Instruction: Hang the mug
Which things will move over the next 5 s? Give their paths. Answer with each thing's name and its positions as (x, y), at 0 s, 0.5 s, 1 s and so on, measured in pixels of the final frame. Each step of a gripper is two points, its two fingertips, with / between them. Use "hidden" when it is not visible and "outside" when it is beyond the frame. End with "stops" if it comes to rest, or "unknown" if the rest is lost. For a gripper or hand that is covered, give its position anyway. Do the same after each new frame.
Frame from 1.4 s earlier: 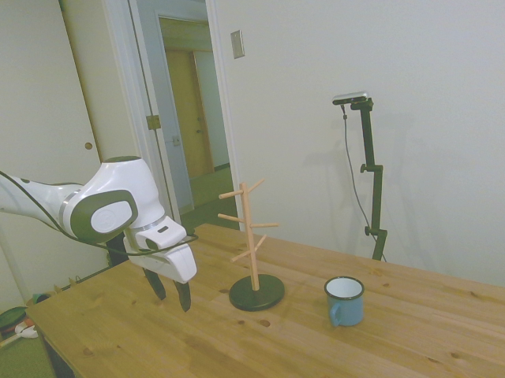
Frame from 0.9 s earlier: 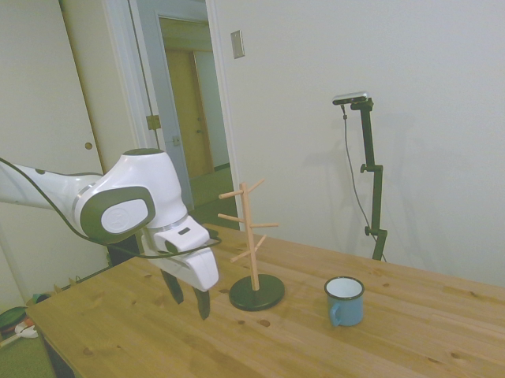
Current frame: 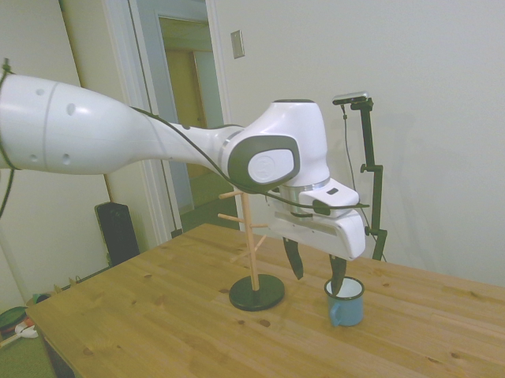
blue mug: (344, 302) (344, 302) (344, 302) (344, 302) (344, 302) (342, 298) (340, 298) (334, 297) (328, 293) (323, 269) (311, 237)
gripper: (334, 291)/(302, 276) (368, 298)/(334, 281) (383, 304)/(349, 287) (380, 305)/(347, 289) (375, 304)/(343, 289) (369, 308)/(338, 294) (368, 309)/(341, 296) (354, 299)/(338, 292) (344, 295)/(343, 294) (340, 277)/(340, 277) (329, 237)/(329, 237)

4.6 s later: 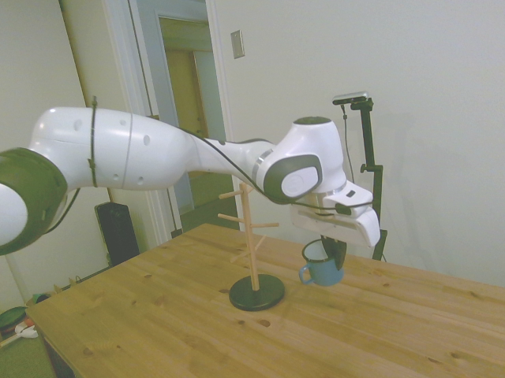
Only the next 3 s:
blue mug: (322, 263) (308, 231) (297, 210) (288, 212) (279, 216) (275, 229) (271, 242)
gripper: (339, 266)/(339, 266) (326, 230)/(326, 230) (313, 207)/(313, 207) (302, 210)/(302, 210) (295, 212)/(295, 212) (299, 218)/(294, 216) (324, 249)/(304, 242)

